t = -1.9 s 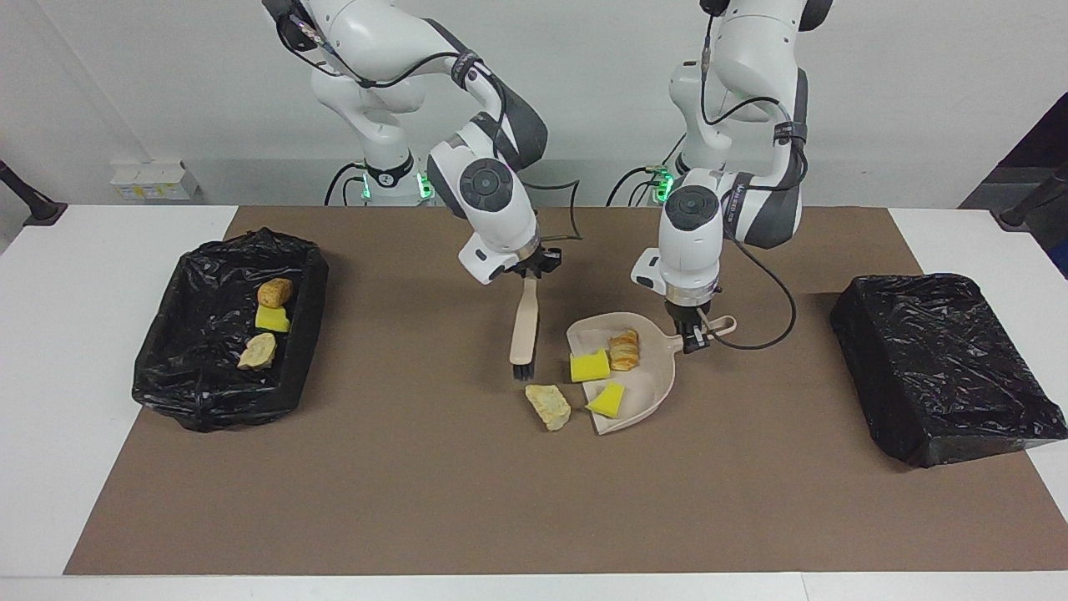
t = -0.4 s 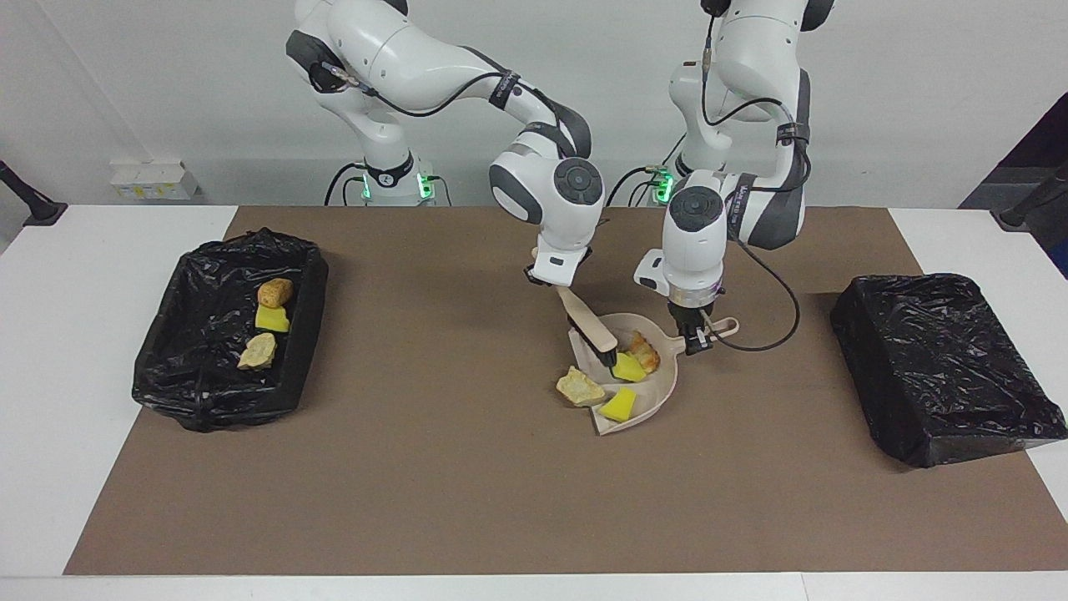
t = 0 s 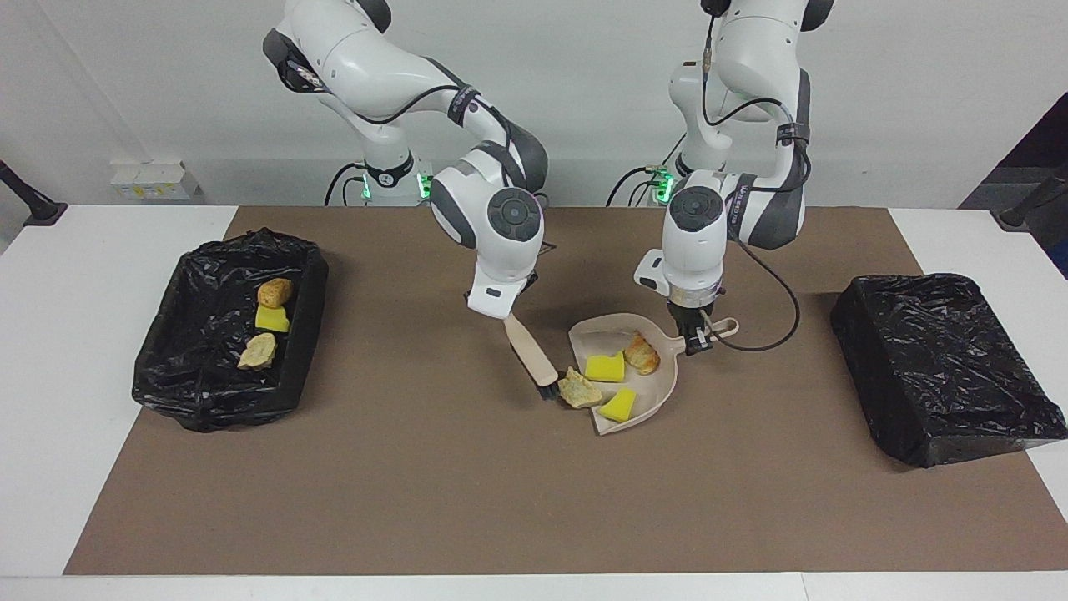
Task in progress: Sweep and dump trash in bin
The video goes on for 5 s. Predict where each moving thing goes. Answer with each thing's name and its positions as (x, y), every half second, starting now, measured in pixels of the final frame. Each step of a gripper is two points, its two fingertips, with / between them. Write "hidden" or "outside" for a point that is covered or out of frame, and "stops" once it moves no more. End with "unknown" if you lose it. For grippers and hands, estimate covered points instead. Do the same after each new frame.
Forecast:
beige hand brush: (527, 349) (550, 358) (566, 340) (552, 343) (543, 356) (568, 343) (562, 327) (536, 308) (537, 279) (560, 262) (569, 252)
beige dustpan: (631, 366) (631, 366) (629, 366) (625, 364) (618, 358) (614, 353) (623, 351) (637, 348) (697, 341) (825, 336) (918, 331)
yellow sponge block: (604, 367) (611, 364) (615, 366) (614, 365) (609, 355) (608, 339) (610, 331) (612, 331) (674, 323) (807, 316) (899, 311)
yellow sponge wedge: (617, 404) (617, 404) (619, 403) (616, 401) (608, 395) (615, 386) (631, 380) (642, 378) (707, 374) (849, 365) (948, 356)
golden croissant: (641, 352) (641, 352) (640, 353) (637, 352) (631, 347) (629, 342) (637, 340) (650, 338) (709, 333) (834, 329) (927, 323)
pale bread piece: (579, 389) (592, 389) (581, 390) (573, 388) (576, 371) (591, 352) (603, 347) (611, 347) (672, 341) (799, 335) (893, 330)
robot's left gripper: (685, 341)/(691, 353) (685, 341)/(691, 353) (685, 342)/(691, 354) (684, 345)/(688, 358) (672, 338)/(676, 351) (671, 333)/(675, 346) (677, 335)/(681, 348) (693, 336)/(696, 349) (759, 331)/(765, 345) (887, 314)/(898, 327) (983, 296)/(999, 308)
robot's right gripper: (493, 307)/(504, 302) (511, 320)/(522, 315) (551, 291)/(561, 286) (523, 292)/(535, 287) (518, 319)/(529, 316) (556, 291)/(567, 287) (533, 290)/(544, 287) (514, 263)/(526, 261) (526, 232)/(538, 232) (551, 231)/(562, 230) (563, 223)/(574, 223)

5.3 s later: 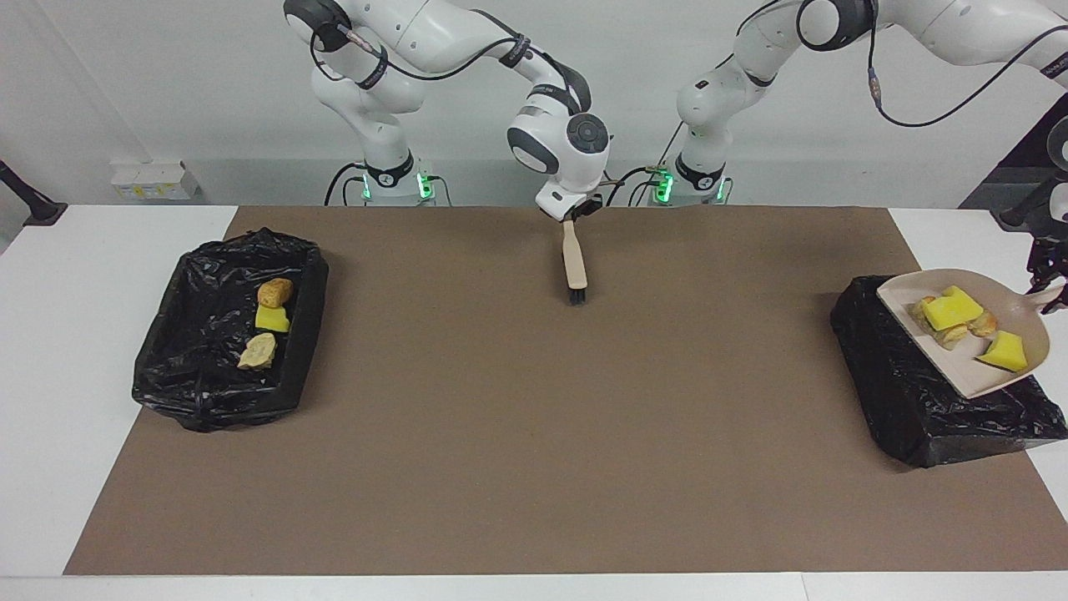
beige dustpan: (970, 329) (992, 330) (998, 336) (1000, 337) (1011, 336) (1039, 309) (965, 325) (809, 375) (681, 406) (613, 399) (589, 391)
yellow sponge block: (951, 309) (962, 314) (959, 324) (957, 328) (924, 353) (910, 361) stops
yellow sponge wedge: (1003, 351) (1024, 354) (1006, 365) (950, 382) (950, 390) (955, 406) stops
golden croissant: (980, 319) (1005, 314) (1013, 317) (1015, 319) (1015, 324) (949, 348) (958, 357) stops
pale bread piece: (946, 327) (962, 330) (963, 336) (963, 335) (966, 332) (926, 367) stops
robot's left gripper: (1032, 296)/(1047, 309) outside outside outside outside outside (1066, 279)/outside (867, 334)/(879, 348) (705, 344)/(722, 351) (602, 336)/(618, 337) (572, 330)/(588, 331)
robot's right gripper: (561, 221)/(572, 221) (558, 218)/(586, 217) (533, 238)/(577, 238) (449, 275)/(500, 274) (327, 279)/(386, 275) (210, 262)/(271, 267) (187, 239)/(248, 247) (199, 241)/(260, 248) (195, 240)/(255, 247) stops

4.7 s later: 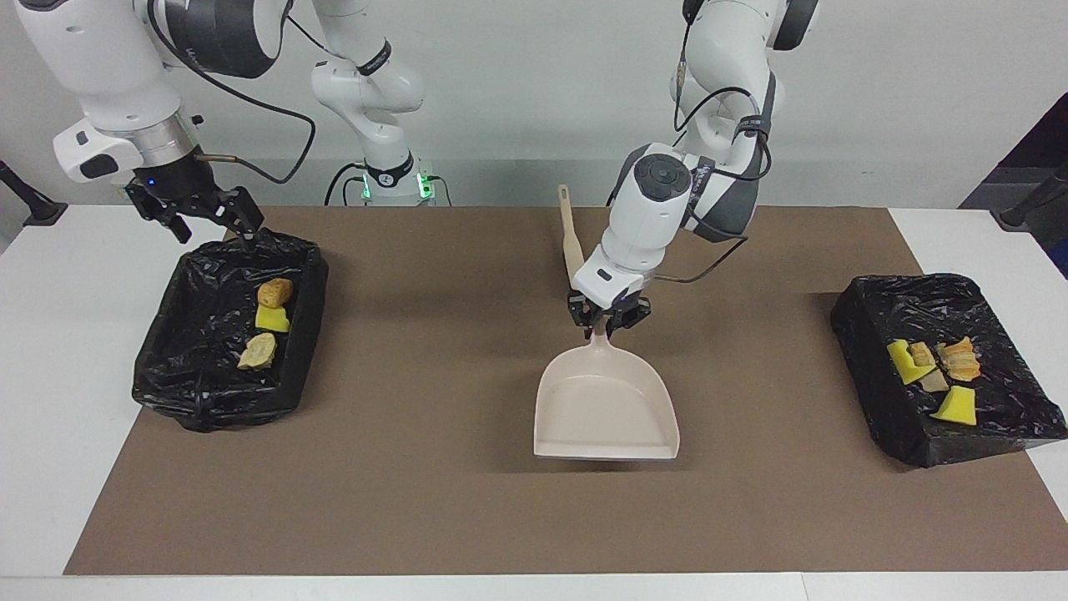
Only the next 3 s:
beige dustpan: (606, 396) (581, 389) stops
robot's left gripper: (589, 335)/(605, 336) (564, 329)/(580, 330) (568, 334)/(583, 334) (572, 332)/(589, 331) (611, 308)/(659, 307) (723, 266)/(775, 273) (791, 212)/(850, 219)
robot's right gripper: (188, 239)/(249, 247) (188, 236)/(248, 245) (188, 236)/(249, 245) (193, 232)/(254, 241) (214, 228)/(272, 237) (230, 230)/(289, 237) (231, 229)/(290, 236)

